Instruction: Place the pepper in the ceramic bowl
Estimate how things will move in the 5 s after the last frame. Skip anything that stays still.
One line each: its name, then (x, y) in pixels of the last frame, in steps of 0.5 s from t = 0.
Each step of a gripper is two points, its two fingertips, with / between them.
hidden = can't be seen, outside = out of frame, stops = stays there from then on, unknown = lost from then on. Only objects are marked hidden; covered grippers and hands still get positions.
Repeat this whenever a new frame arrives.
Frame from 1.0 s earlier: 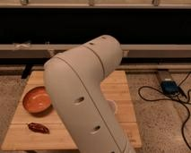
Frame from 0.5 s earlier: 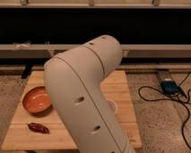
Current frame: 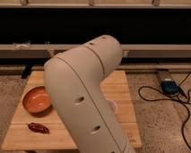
robot's right gripper: (53, 93)/(72, 87) (53, 93)/(72, 87) (53, 93)/(72, 87) (53, 95)/(71, 88) (44, 108)/(63, 98) (30, 130)/(50, 114) (23, 146)/(41, 126) (26, 141)/(44, 122) (26, 139)/(44, 121) (28, 137)/(41, 124) (31, 132)/(35, 128)

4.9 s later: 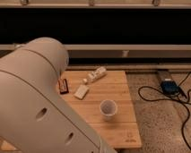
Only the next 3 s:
robot's right gripper: (31, 133)/(37, 127) (28, 127)/(31, 124) (32, 111)/(35, 108) (25, 104)/(40, 94) (25, 102)/(44, 90) (29, 101)/(48, 91) (30, 102)/(49, 91)

